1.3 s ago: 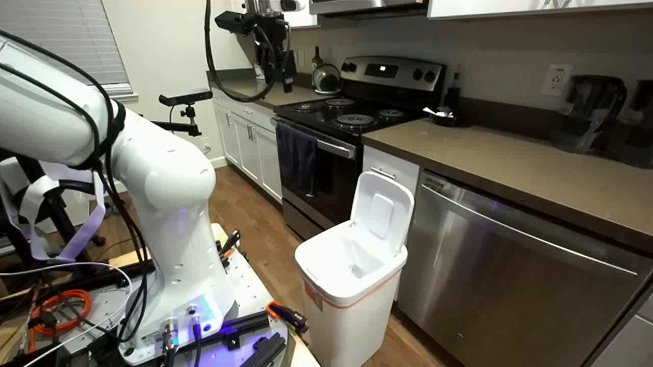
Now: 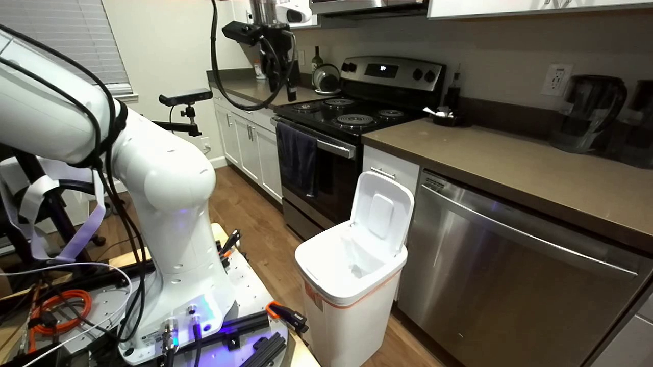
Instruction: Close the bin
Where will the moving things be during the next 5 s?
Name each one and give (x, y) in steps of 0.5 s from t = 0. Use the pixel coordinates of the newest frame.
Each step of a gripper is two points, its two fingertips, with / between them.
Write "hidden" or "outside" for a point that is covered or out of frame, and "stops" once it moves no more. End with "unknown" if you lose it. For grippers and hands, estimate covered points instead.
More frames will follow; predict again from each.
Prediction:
black robot gripper: (294, 100)/(290, 101) (311, 114)/(307, 114) (329, 128)/(324, 128) (345, 142)/(340, 141) (347, 145)/(342, 144) (354, 151)/(348, 150) (364, 160)/(360, 159) (374, 167)/(369, 166) (383, 170)/(379, 169) (393, 178)/(389, 177) (392, 181)/(387, 180)

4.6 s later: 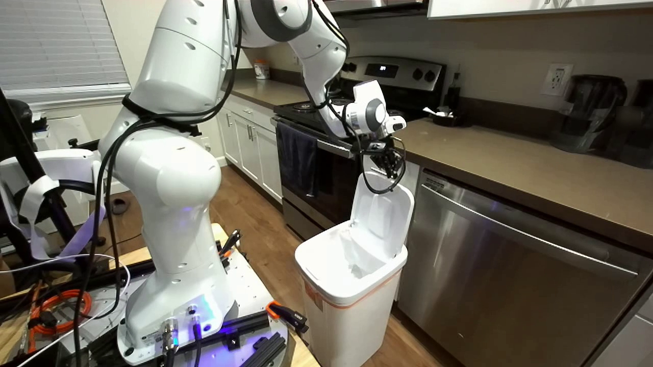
white bin lid: (383, 212) (380, 213) (377, 214) (372, 217) (366, 221) (359, 228) (355, 236) (355, 236) (353, 241) (352, 252) (352, 254)
black robot gripper: (395, 179)/(391, 178) (391, 182)/(387, 181) (387, 185)/(383, 183) (379, 190)/(375, 189) (374, 204)/(370, 203) (367, 221)/(363, 220) (357, 231)/(353, 230) (355, 231)/(350, 230) (351, 237)/(347, 236) (351, 251)/(347, 250) (350, 251)/(346, 250)

